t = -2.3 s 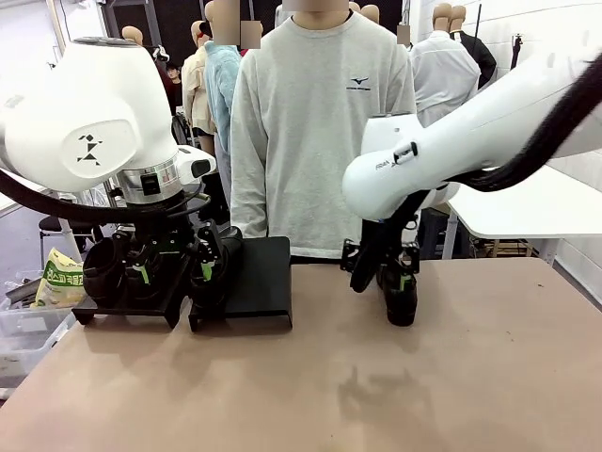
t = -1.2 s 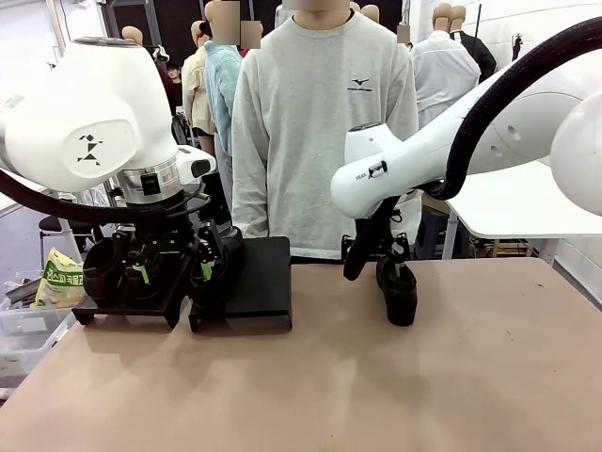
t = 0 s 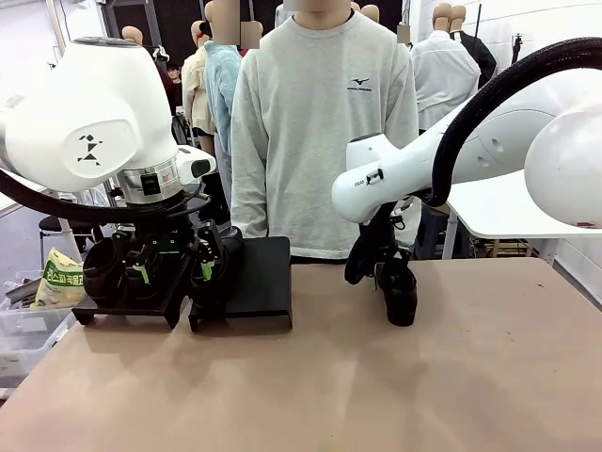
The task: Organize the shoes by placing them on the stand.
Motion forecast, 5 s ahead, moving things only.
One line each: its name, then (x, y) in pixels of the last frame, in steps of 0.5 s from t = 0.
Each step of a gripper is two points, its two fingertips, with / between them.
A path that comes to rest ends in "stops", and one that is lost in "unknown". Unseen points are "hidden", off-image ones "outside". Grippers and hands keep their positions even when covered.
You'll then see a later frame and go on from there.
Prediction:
black leather shoe: (398, 291) (399, 292) (404, 286) (419, 280) (420, 287) (396, 328) (352, 360) (334, 367) (320, 374) (312, 378) (308, 377)
robot's right gripper: (393, 288)/(374, 288) (385, 291)/(383, 291) (391, 287)/(389, 287) (404, 284)/(402, 284) (403, 288)/(401, 288) (381, 326)/(378, 326) (333, 354)/(331, 354) (308, 368)/(305, 369) (299, 371)/(297, 371) (289, 382)/(287, 382) (297, 376)/(280, 378)

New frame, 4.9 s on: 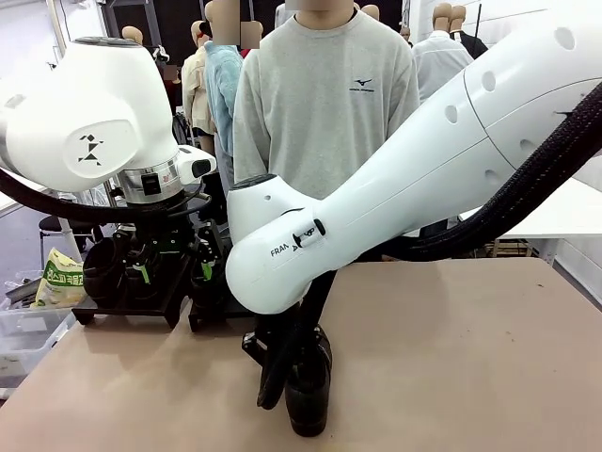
robot's left gripper: (207, 276)/(154, 277) (207, 276)/(154, 277) (207, 276)/(154, 277) (207, 276)/(154, 277) (207, 276)/(154, 277) (207, 276)/(154, 277) (207, 276)/(154, 277) (218, 289)/(165, 291) (255, 329)/(200, 338) (266, 348)/(210, 357) (299, 360)/(247, 375)
robot's right gripper: (293, 378)/(282, 379) (306, 364)/(270, 366) (313, 351)/(263, 352) (315, 352)/(265, 354) (314, 351)/(265, 353) (342, 308)/(292, 306) (445, 281)/(399, 278) (463, 297)/(416, 291) stops

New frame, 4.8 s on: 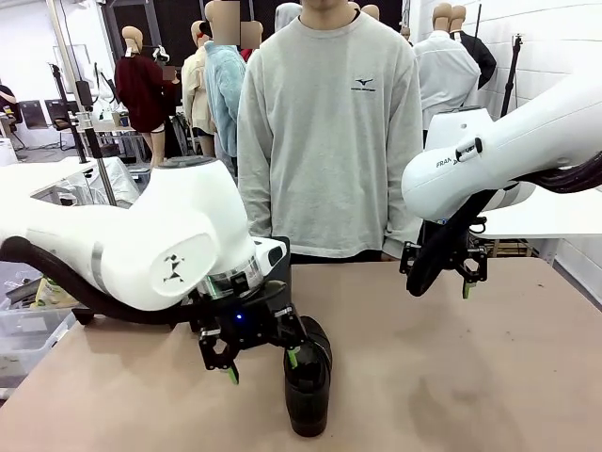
black leather shoe: (308, 377) (308, 377) (308, 377) (308, 377) (308, 377) (308, 377) (308, 377) (303, 364) (293, 333) (283, 302) (276, 274)
robot's left gripper: (292, 364)/(238, 378) (299, 363)/(247, 377) (303, 369)/(253, 383) (303, 369)/(252, 383) (298, 375)/(251, 385) (296, 380)/(271, 386) (290, 385)/(288, 385) (291, 383)/(290, 383) (289, 333)/(287, 333) (258, 295)/(256, 296) (258, 300)/(257, 300)

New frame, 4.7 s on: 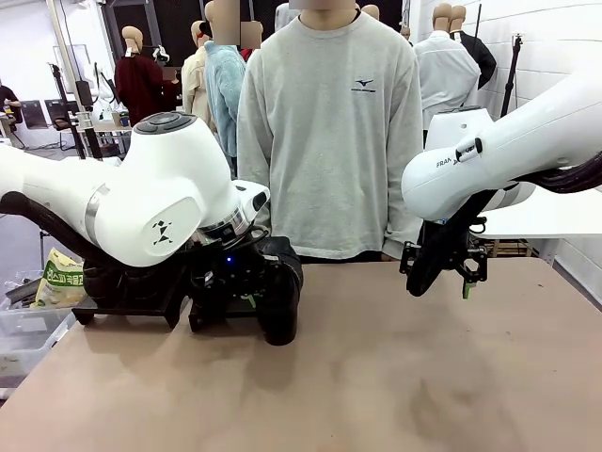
black leather shoe: (278, 290) (275, 264) (266, 240) (266, 250) (262, 257) (260, 264) (259, 266) stops
robot's left gripper: (260, 301)/(258, 301) (258, 284)/(257, 284) (248, 254)/(246, 255) (250, 267)/(249, 267) (249, 272)/(248, 272) (248, 276)/(247, 276) (249, 277)/(247, 277) (259, 271)/(240, 275) (273, 258)/(235, 266) stops

